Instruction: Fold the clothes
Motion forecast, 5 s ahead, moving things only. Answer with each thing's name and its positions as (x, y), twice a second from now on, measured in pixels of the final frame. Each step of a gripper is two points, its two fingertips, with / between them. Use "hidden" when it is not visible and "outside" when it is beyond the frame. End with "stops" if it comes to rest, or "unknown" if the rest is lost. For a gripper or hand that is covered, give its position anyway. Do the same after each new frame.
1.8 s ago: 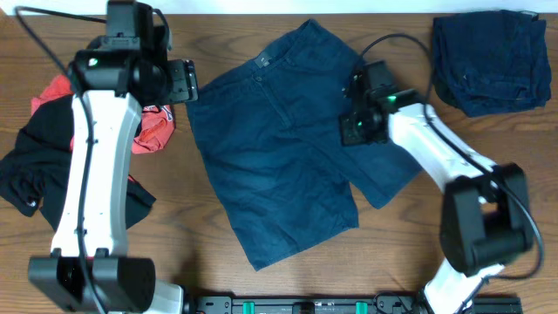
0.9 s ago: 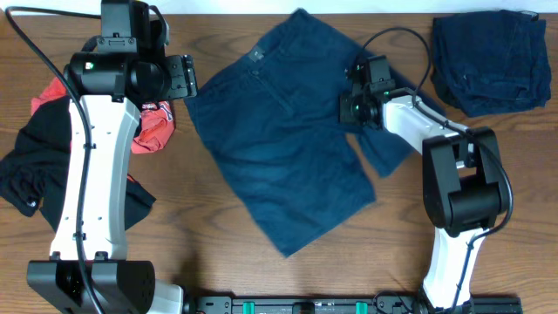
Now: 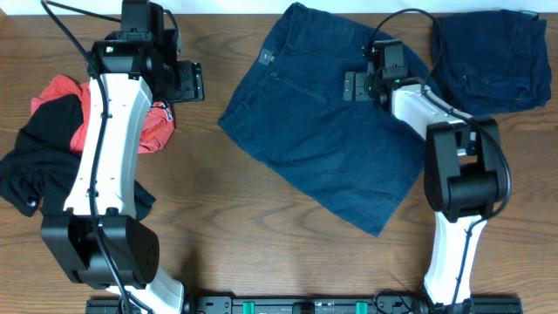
blue shorts: (333, 115) (335, 115) (336, 115) (336, 115) (336, 115) (330, 117) (304, 129) (288, 136) stops
robot's left gripper: (164, 92)/(199, 89) (191, 111)/(225, 115) (208, 111)/(240, 119) (214, 120)/(239, 127) (222, 124)/(238, 128) (221, 133)/(222, 133) (189, 134)/(191, 133) (171, 136)/(193, 130) (170, 131)/(192, 125) stops
robot's right gripper: (347, 82)/(383, 80) (347, 72)/(389, 68) (338, 95)/(378, 91) (332, 94)/(368, 89) (332, 93)/(365, 89) (334, 96)/(364, 92) (336, 98)/(366, 95) (328, 125)/(357, 121) (296, 145)/(325, 134) (306, 165)/(338, 152) (311, 153)/(346, 143)

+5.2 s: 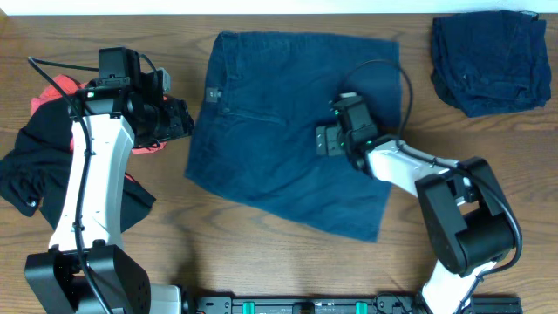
blue shorts: (298, 128) (314, 121) (314, 121) (314, 121) (314, 121) (314, 121) (314, 121) (316, 119) stops
robot's left gripper: (169, 131)/(193, 125) (167, 130)/(194, 125) (157, 155)/(198, 147) (183, 162)/(225, 163) (196, 170)/(231, 169) (198, 194)/(223, 169) (204, 188)/(221, 165) (223, 179)/(233, 170) (227, 171)/(227, 170) (220, 164)/(221, 163) (219, 164)/(220, 163)
robot's right gripper: (322, 137)/(357, 132) (332, 121)/(366, 119) (352, 136)/(394, 128) (367, 178)/(410, 182) (371, 186)/(411, 195) (393, 182)/(420, 206) (389, 198)/(414, 219) (382, 197)/(409, 215) (381, 199)/(408, 219) (385, 207)/(402, 228) (391, 209)/(401, 222)

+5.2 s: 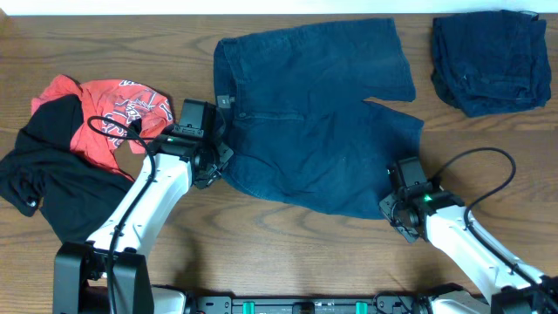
blue shorts: (316, 118) (303, 118) (289, 119) (301, 133) (312, 148) (315, 154) (310, 147) (309, 144) (305, 142) (301, 141) (298, 140)
robot's left gripper: (219, 163)/(220, 163) (216, 162)/(216, 162) (195, 161)/(196, 161) (199, 179)/(200, 179) (192, 197)/(193, 196) (189, 161)/(190, 160) (200, 128)/(201, 127) (201, 116)/(209, 110) (187, 115)/(221, 93) (186, 129)/(225, 114) (175, 150)/(216, 138)
robot's right gripper: (396, 213)/(398, 217) (396, 212)/(396, 212) (423, 173)/(423, 173) (452, 191)/(452, 191) (453, 176)/(453, 176) (410, 114)/(410, 114) (382, 96)/(382, 96) (375, 99)/(375, 99) (360, 75)/(388, 79) (329, 92)/(359, 88) (343, 130)/(365, 131)

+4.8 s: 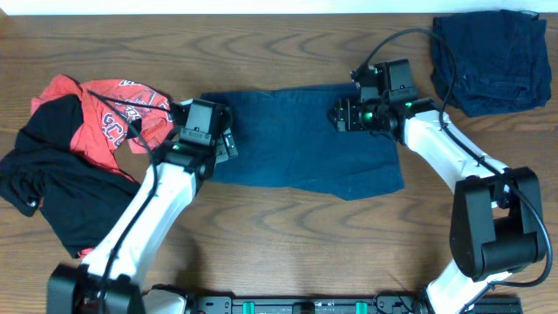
robot's left gripper: (178, 152)/(219, 140) (176, 143)/(216, 132) (173, 142)/(209, 129) (171, 142)/(206, 130) (176, 139)/(209, 126) (175, 131)/(205, 117) (181, 141)/(210, 126) (176, 141)/(206, 127) (176, 141)/(207, 129) (187, 139)/(218, 129) (173, 141)/(206, 132)
robot's right gripper: (330, 115)/(354, 114) (348, 135)/(373, 137) (362, 133)/(364, 134) (376, 130)/(376, 130) (382, 129)/(382, 129) (378, 131)/(378, 131) (382, 136)/(382, 136) (382, 142)/(382, 142) stops

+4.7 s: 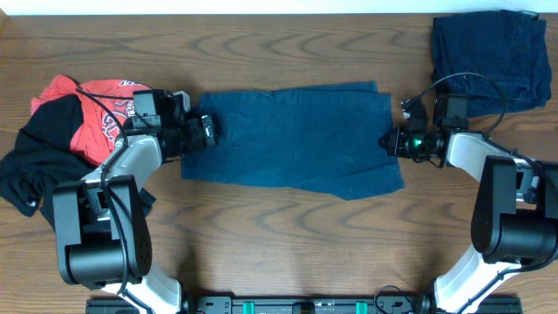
blue shorts: (298, 140) (298, 140) (298, 140) (284, 142) (282, 140) (294, 139) (310, 138) stops
robot's left gripper: (185, 139)/(218, 130) (177, 140)/(208, 133) (200, 136)/(201, 136) (184, 131)/(185, 131) (202, 117)/(203, 117) (267, 108)/(268, 108) (308, 114)/(309, 114) (338, 119)/(338, 120) (322, 113)/(355, 120) (264, 91)/(301, 92) (228, 100)/(267, 100)
robot's right gripper: (381, 142)/(381, 142) (381, 142)/(381, 142) (381, 142)/(381, 142) (370, 144)/(370, 144) (350, 147)/(350, 147) (348, 145)/(348, 145) (348, 145)/(348, 145) (347, 145)/(347, 145) (347, 145)/(347, 145) (342, 142)/(356, 144) (355, 135)/(380, 138)

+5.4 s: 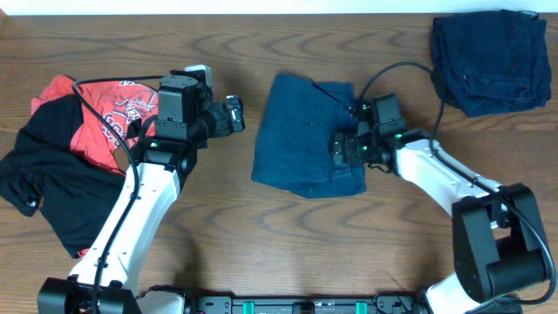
blue shorts: (310, 138) (314, 136) (316, 124) (330, 98) (395, 60) (429, 35) (458, 16) (480, 9) (488, 38) (489, 44) (490, 47)
robot's right gripper: (332, 148)/(367, 146) (344, 147)/(367, 146) (341, 130)/(341, 130) (353, 80)/(353, 80) (396, 31)/(396, 31) outside outside outside outside (501, 14)/(501, 14) (509, 73)/(516, 79)

